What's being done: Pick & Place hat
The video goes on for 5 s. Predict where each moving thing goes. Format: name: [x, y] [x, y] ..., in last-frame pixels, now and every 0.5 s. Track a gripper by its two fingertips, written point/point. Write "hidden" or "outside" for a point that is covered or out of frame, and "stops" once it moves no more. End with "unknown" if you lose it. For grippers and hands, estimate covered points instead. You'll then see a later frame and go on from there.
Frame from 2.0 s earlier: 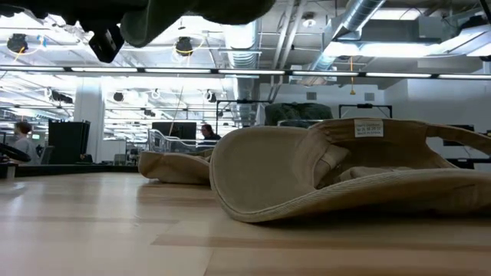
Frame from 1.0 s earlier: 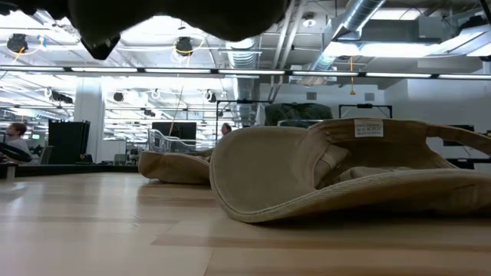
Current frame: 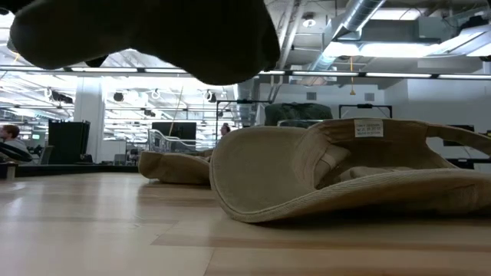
dark green baseball cap: [157, 32] [147, 37] [150, 43] [151, 29] [187, 19] [223, 8] [245, 4] stops
robot's left gripper: [124, 20]/[124, 19] [125, 20]/[123, 18] [134, 25]/[133, 22] [132, 12]/[131, 10] [141, 2]/[141, 1] outside outside outside outside stops
robot's right gripper: outside outside outside outside outside outside/[331, 14] [354, 0]/[333, 13] [333, 21]/outside [310, 39]/[307, 13] [263, 18]/outside [258, 5]/outside

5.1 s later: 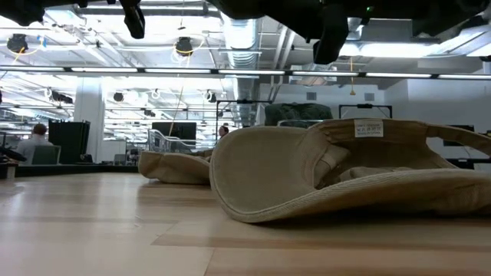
dark green baseball cap: [244, 5] [244, 5] [247, 18] [253, 62] [246, 50] [295, 63] [334, 47] [339, 42] [336, 42] [334, 42] [314, 70]
tan baseball cap: [357, 170] [357, 170] [358, 170] [362, 170] [367, 169] stops
robot's left gripper: outside outside outside outside outside [181, 13]/[177, 2] [182, 18]/[179, 7] [182, 31]/[178, 21] stops
robot's right gripper: [259, 6]/outside [261, 15]/outside [262, 10]/[262, 10] [262, 9]/[262, 9] outside [313, 21]/[313, 21] [334, 0]/[334, 0] outside [333, 18]/[333, 18] [339, 5]/[339, 5] [324, 32]/[324, 32]

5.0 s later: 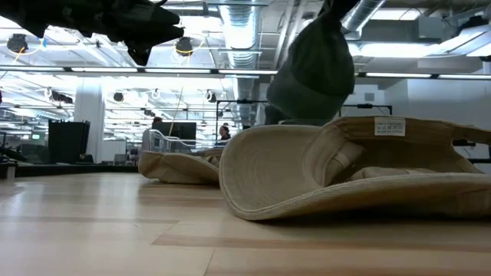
dark green baseball cap: [313, 71] [319, 72] [311, 97] [309, 100] [308, 100] [309, 100] [310, 102] [310, 101] [309, 102] [307, 105] [306, 112]
robot's right gripper: [324, 32]/[324, 32] [324, 42]/[324, 42] [317, 80]/[317, 80] [311, 86]/[311, 86] [320, 86]/[320, 86] [315, 87]/[315, 87] [317, 87]/[317, 87] [318, 87]/[318, 87] [322, 88]/[322, 88] [309, 90]/[309, 90] [310, 107]/[310, 107]

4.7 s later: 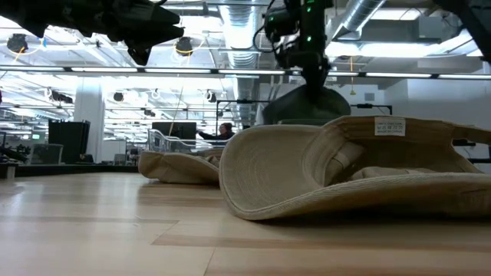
robot's right gripper: [314, 102]/[314, 102] [306, 106]/[306, 106] [304, 106]/[306, 105] [307, 91]/[309, 90] [303, 78]/[303, 78] [273, 66]/[273, 66] [273, 102]/[273, 102] [269, 112]/[269, 112] [264, 111]/[264, 111] [278, 71]/[278, 71] [320, 73]/[320, 73]

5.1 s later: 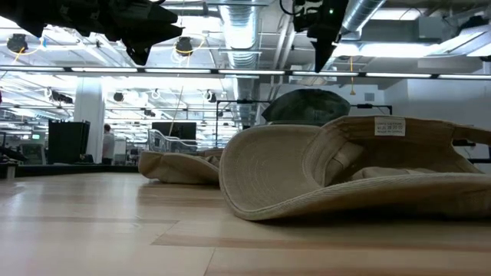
robot's left gripper: [180, 32]/[176, 22] [180, 32]/[176, 22] [180, 32]/[176, 22] [180, 31]/[176, 22] [180, 31]/[176, 22] [181, 37]/[176, 27] [193, 65]/[190, 56] [210, 92]/[208, 82] [233, 89]/[231, 74] [253, 90]/[253, 74] [262, 118]/[263, 105]
robot's right gripper: [316, 73]/[316, 73] [310, 92]/[310, 92] [313, 92]/[313, 92] [310, 82]/[310, 82] [296, 72]/[296, 72] [311, 16]/[311, 16] [332, 58]/[332, 58] [344, 80]/[344, 80] [385, 73]/[385, 73] outside outside

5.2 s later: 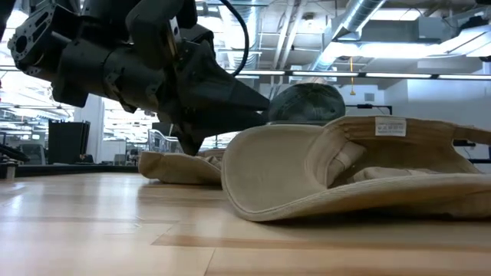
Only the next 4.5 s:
tan baseball cap: [368, 169] [367, 170] [368, 170] [368, 170] [368, 170] [372, 152] [378, 128] [352, 92] [307, 48] [261, 4]
robot's left gripper: [263, 119]/[264, 106] [258, 134]/[260, 123] [258, 139]/[260, 129] [255, 143]/[257, 132] [254, 144]/[255, 133] [251, 147]/[252, 146] [258, 127]/[259, 126] [258, 100]/[258, 99] outside outside
robot's right gripper: outside outside outside outside outside outside outside [446, 8]/[446, 8] [405, 23]/[405, 23] [342, 47]/[342, 47]

